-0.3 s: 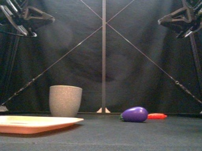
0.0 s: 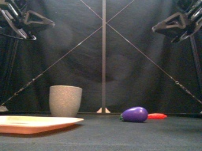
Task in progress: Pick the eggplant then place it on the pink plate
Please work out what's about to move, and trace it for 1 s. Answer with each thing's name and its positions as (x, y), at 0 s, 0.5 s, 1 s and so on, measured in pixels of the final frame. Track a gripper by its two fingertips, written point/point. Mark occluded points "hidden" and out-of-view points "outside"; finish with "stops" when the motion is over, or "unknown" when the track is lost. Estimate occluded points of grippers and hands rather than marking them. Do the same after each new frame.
right gripper: (153, 29)/(153, 30) (135, 76)/(138, 78) (133, 103)/(136, 105)

